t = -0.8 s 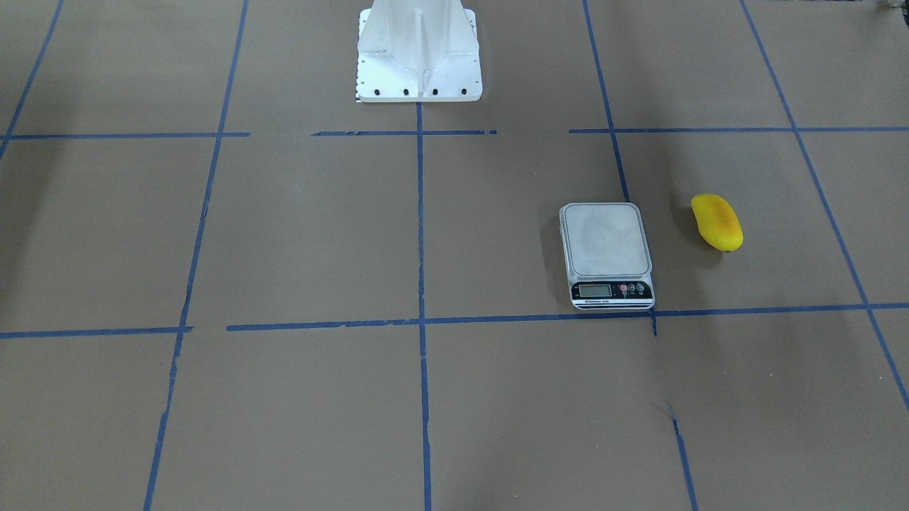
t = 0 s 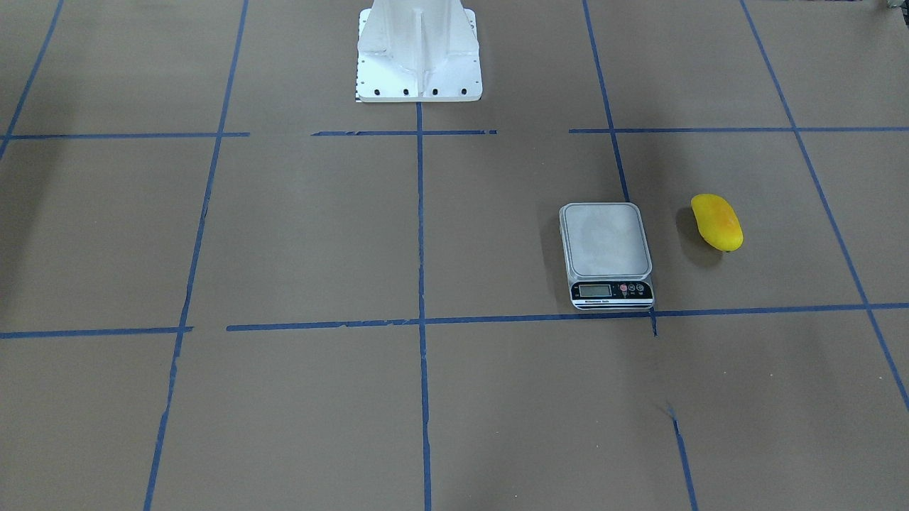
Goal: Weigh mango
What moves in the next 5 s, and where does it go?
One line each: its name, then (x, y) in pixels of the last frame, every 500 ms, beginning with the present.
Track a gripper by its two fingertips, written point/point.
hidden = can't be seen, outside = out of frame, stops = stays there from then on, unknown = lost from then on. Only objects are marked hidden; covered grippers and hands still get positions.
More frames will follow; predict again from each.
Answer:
yellow mango: (717, 223) (717, 223) (717, 223) (717, 222) (717, 222) (717, 221) (709, 213) (702, 205) (669, 221) (632, 238) (631, 238)
robot's left gripper: outside (879, 223)/(830, 225) (776, 232)/(732, 237) (745, 230)/(702, 235) (735, 223)/(692, 227) (727, 218)/(698, 220) (737, 187)/(709, 186) (714, 204)/(683, 203) (664, 235)/(633, 235) (642, 236)/(611, 237) (652, 233)/(605, 233)

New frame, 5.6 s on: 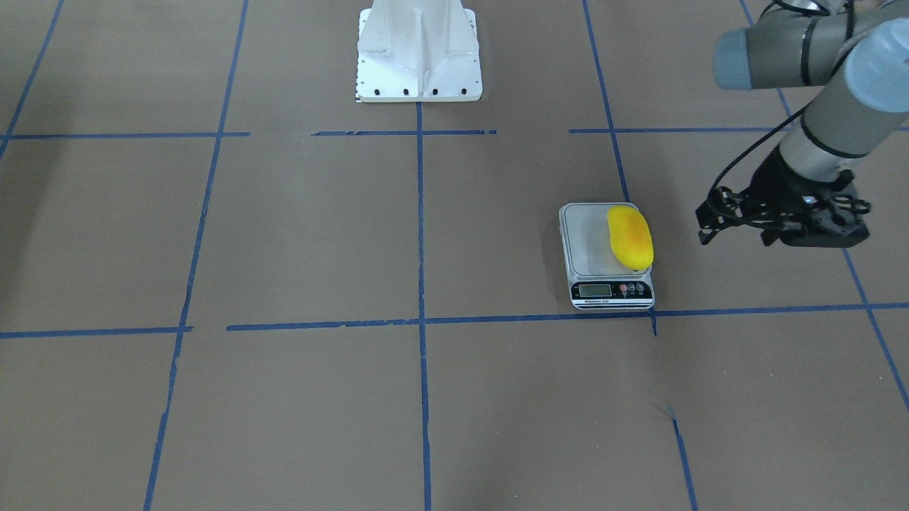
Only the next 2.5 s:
robot's left gripper: (760, 242)/(703, 240) outside/(908, 224) outside outside stops

